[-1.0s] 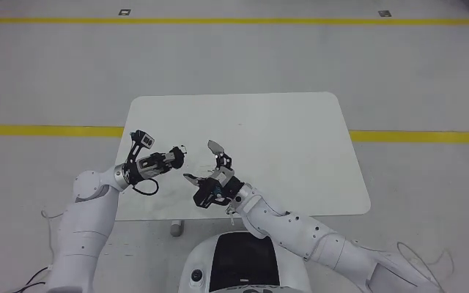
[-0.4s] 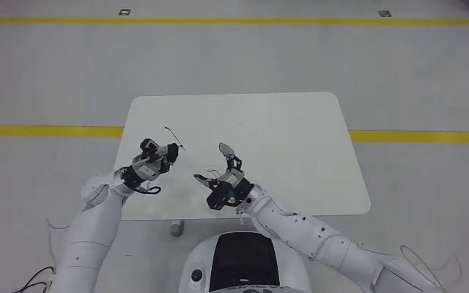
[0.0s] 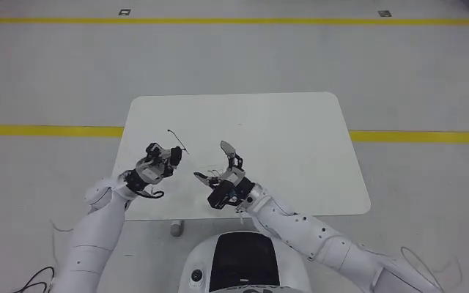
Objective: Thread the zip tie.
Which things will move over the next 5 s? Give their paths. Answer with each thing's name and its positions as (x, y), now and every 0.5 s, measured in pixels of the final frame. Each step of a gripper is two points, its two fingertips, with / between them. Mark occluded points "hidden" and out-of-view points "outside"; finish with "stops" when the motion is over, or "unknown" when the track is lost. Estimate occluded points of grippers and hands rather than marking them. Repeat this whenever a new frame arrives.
black zip tie: (179, 141) (178, 141) (177, 141) (177, 141) (177, 141) (177, 141) (180, 145) (184, 148) (187, 149) stops
robot's right gripper: (193, 177)/(224, 140) (185, 177)/(217, 140) (185, 162)/(198, 146) (184, 155)/(193, 145) (184, 153)/(189, 147) (186, 151)/(187, 150) (191, 150)/(191, 149) (194, 151)/(195, 150) (197, 151)/(198, 151) stops

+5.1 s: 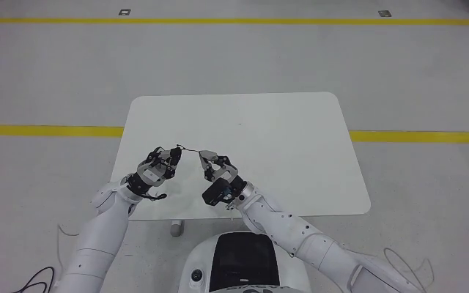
black zip tie: (190, 150) (190, 151) (190, 152) (191, 153) (191, 155) (191, 157) (191, 158) (190, 160) (189, 162) stops
robot's right gripper: (198, 152)/(199, 151) (197, 153)/(198, 153) (197, 154)/(197, 154) (197, 156)/(197, 155) (195, 157)/(196, 157) (194, 159)/(195, 159) (193, 161)/(193, 160) (192, 163)/(192, 162) (190, 165)/(190, 164) (191, 168)/(201, 156) (202, 175)/(230, 142)

